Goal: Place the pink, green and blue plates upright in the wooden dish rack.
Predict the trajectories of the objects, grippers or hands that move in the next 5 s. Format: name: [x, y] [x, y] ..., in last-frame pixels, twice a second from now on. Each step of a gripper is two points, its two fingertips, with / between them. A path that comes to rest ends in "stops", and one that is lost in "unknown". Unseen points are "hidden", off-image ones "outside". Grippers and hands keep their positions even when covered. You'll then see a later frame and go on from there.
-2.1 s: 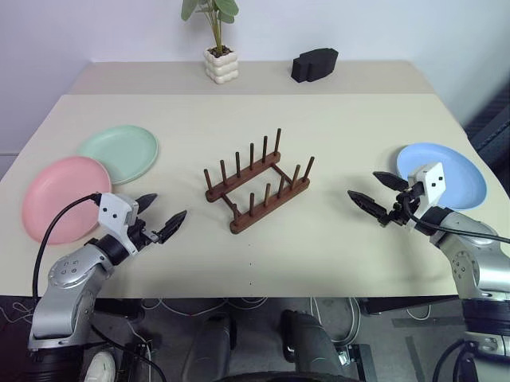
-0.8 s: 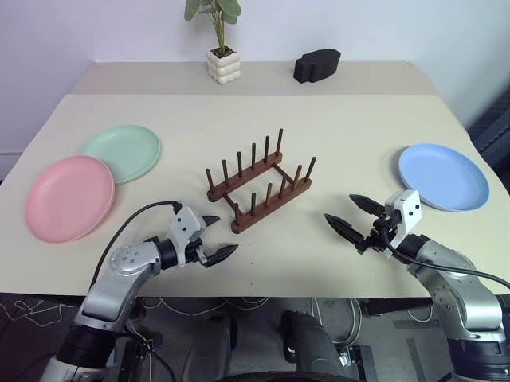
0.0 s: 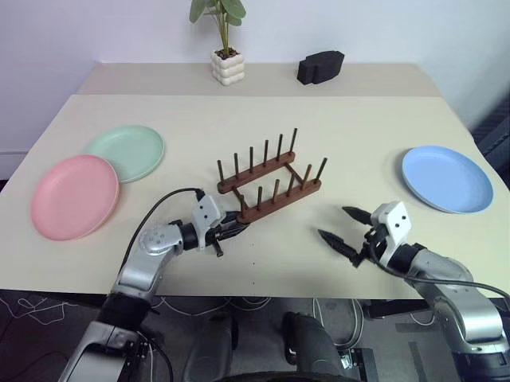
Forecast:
wooden dish rack: [270, 180] [299, 188] [296, 185] [295, 182] [295, 177] [289, 168] stops
pink plate: [68, 201] [68, 201] [68, 201] [68, 201] [68, 201] [68, 201] [68, 201] [68, 201] [62, 202] [66, 202] [75, 188]
green plate: [117, 156] [117, 156] [117, 156] [117, 156] [117, 156] [117, 156] [117, 156] [117, 156] [113, 156] [109, 154] [107, 151]
left gripper: [242, 213]/[250, 224] [257, 209]/[263, 224] [245, 203]/[252, 220] [249, 212]/[252, 218] [261, 208]/[264, 211] [256, 198]/[259, 200] [185, 186]/[190, 185] [68, 171]/[78, 165] [11, 214]/[33, 204] [20, 229]/[36, 224] [29, 211]/[36, 210]
right gripper: [318, 230]/[342, 208] [304, 244]/[328, 221] [313, 240]/[335, 222] [324, 220]/[333, 214] [324, 205]/[328, 204] [315, 196]/[319, 195] [299, 200]/[302, 198] [274, 208]/[276, 204] [264, 210]/[265, 207] stops

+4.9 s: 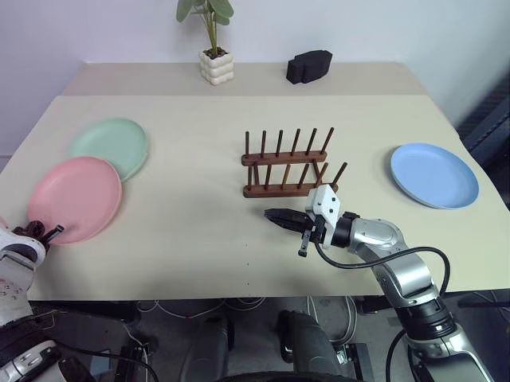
pink plate: [75, 200] [77, 143] [155, 78] [183, 72] [223, 69] [257, 68] [256, 72] [270, 63] [354, 36] [339, 84] [340, 107]
left gripper: [31, 224]/[37, 224] [22, 156]/[28, 157] [93, 64]/[100, 63] [125, 53]/[131, 53] [166, 44]/[172, 44] [202, 36]/[207, 36] [204, 41]/[210, 41] [124, 12]/[178, 10] [150, 111]/[186, 127] [220, 207]/[237, 238] [235, 214]/[253, 245]
right gripper: [265, 214]/[265, 211] [264, 207]/[265, 204] [264, 181]/[270, 163] [262, 177]/[280, 131] [257, 167]/[269, 124] [256, 160]/[261, 119] [259, 143]/[257, 137] [269, 133]/[266, 127] [331, 96]/[342, 91] [337, 121]/[348, 115] [343, 127]/[355, 125]

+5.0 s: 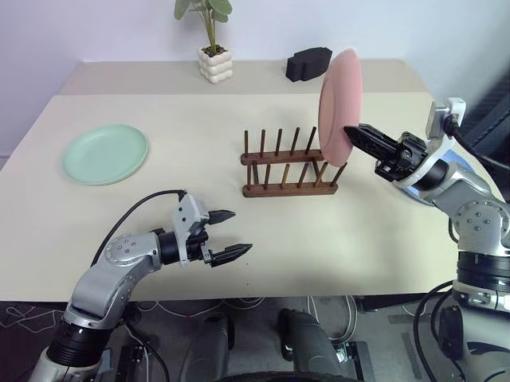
pink plate: [340, 107] [336, 133] [338, 142] stops
green plate: [106, 154] [106, 154] [106, 154] [106, 154] [106, 154] [109, 153] [133, 133] [207, 53] [244, 59] [255, 67] [258, 64]
left gripper: [235, 214]/[253, 245] [236, 216]/[253, 247] [238, 216]/[256, 247] [179, 198]/[200, 216] [110, 183]/[133, 187] [74, 174]/[89, 173] [90, 142]/[95, 145] [146, 38]/[152, 37] [184, 34]/[190, 33] [197, 42]/[203, 41] [161, 46]/[196, 46]
right gripper: [343, 127]/[355, 125] [347, 130]/[358, 126] [393, 92]/[419, 88] [347, 134]/[371, 115] [281, 176]/[296, 140] [241, 205]/[250, 161] [241, 198]/[252, 155] [245, 155]/[261, 111] [243, 154]/[255, 110] [251, 139]/[249, 133] [249, 132]/[250, 126]

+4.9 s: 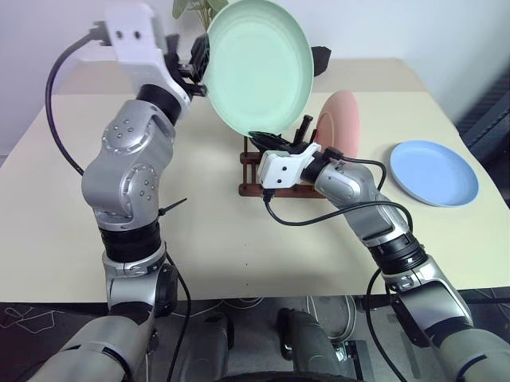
pink plate: [338, 142] [338, 142] [338, 142] [338, 142] [348, 142] [354, 144] stops
green plate: [257, 68] [260, 46] [278, 81] [292, 108] [297, 122] [297, 131] [298, 138] stops
blue plate: [435, 174] [435, 174] [435, 174] [435, 174] [435, 174] [435, 174] [435, 174] [435, 174] [435, 174] [445, 176] [482, 54]
left gripper: [173, 35]/[206, 34] [113, 87]/[156, 93] [192, 174]/[217, 197] [229, 196]/[249, 225] [233, 194]/[253, 223] [234, 189]/[255, 217] [235, 188]/[257, 215] [244, 192]/[262, 221] [249, 193]/[268, 223] [251, 192]/[270, 221] [250, 190]/[270, 219]
right gripper: [250, 138]/[249, 132] [246, 106]/[253, 100] [273, 111]/[284, 107] [292, 115]/[302, 113] [297, 114]/[310, 113] [294, 113]/[311, 113] [313, 97]/[338, 84] [422, 110]/[435, 103] [414, 181]/[439, 170] [412, 192]/[424, 185] [452, 71]/[463, 66]

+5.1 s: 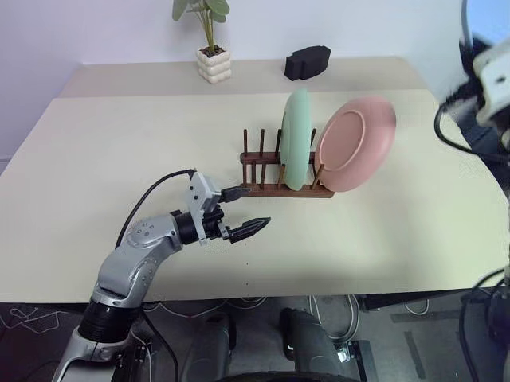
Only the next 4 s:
pink plate: [357, 144] [357, 144] [357, 144] [357, 144] [357, 144] [357, 144] [353, 143] [347, 142] [341, 141]
blue plate: [490, 24] [305, 32] [254, 83] [257, 110] [258, 123] [257, 136] stops
left gripper: [250, 189]/[270, 218] [202, 173]/[226, 196] [190, 171]/[215, 193] [190, 172]/[215, 193] [192, 172]/[217, 193] [195, 172]/[219, 194] [211, 182]/[234, 206] [225, 190]/[246, 216] [239, 198]/[259, 226]
right gripper: [461, 41]/[473, 37] [295, 13]/[312, 14] [249, 66]/[263, 69] [252, 91]/[265, 94] [254, 88]/[273, 86] [255, 76]/[282, 67] [308, 83]/[322, 72] [347, 107]/[357, 98] [385, 131]/[391, 125]

